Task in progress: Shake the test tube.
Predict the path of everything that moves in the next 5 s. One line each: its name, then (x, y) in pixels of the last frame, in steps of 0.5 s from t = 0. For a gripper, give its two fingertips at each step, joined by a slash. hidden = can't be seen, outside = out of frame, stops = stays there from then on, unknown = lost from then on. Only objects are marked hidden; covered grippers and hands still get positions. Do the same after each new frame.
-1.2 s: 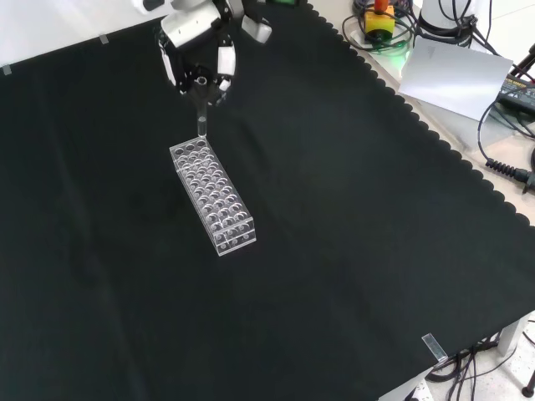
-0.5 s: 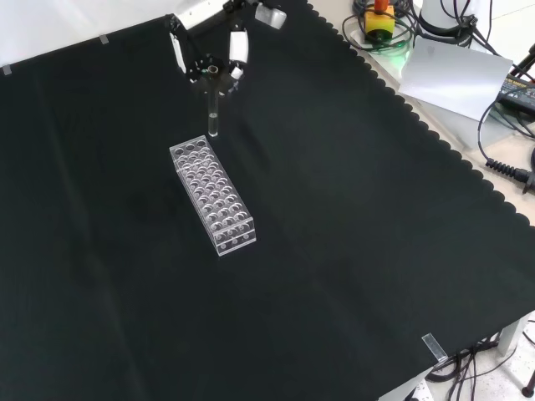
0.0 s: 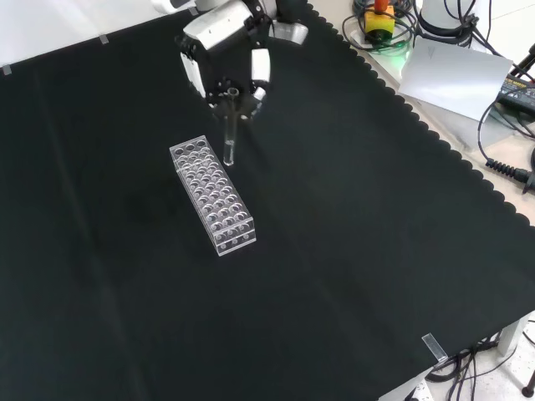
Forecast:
clear glass test tube: (231, 127) (226, 119) (203, 73) (187, 37) (181, 31) (185, 54) (222, 110) (228, 120) (209, 95) (199, 74) (203, 86)
black and white robot gripper: (225, 112)/(239, 114) (221, 103)/(234, 104) (198, 60)/(210, 61) (181, 23)/(193, 25) (175, 17)/(187, 19) (178, 40)/(191, 41) (216, 96)/(229, 97) (222, 107)/(236, 109) (203, 84)/(216, 85) (192, 63)/(205, 64) (196, 75)/(209, 76)

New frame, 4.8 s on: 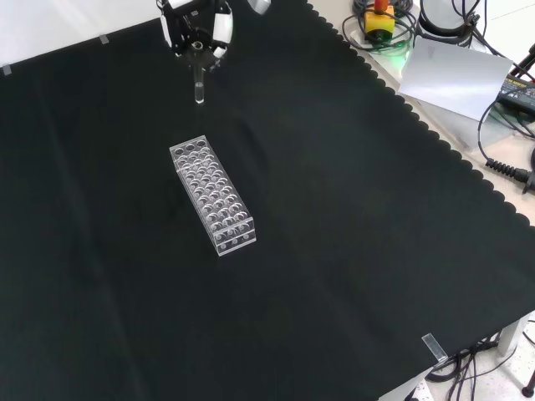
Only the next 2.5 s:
clear glass test tube: (198, 74) (211, 105) (232, 138) (222, 122) (201, 84) (197, 75)
black and white robot gripper: (191, 63)/(204, 64) (204, 93)/(217, 94) (227, 124)/(241, 126) (216, 109)/(229, 111) (195, 73)/(207, 74) (190, 63)/(202, 65)

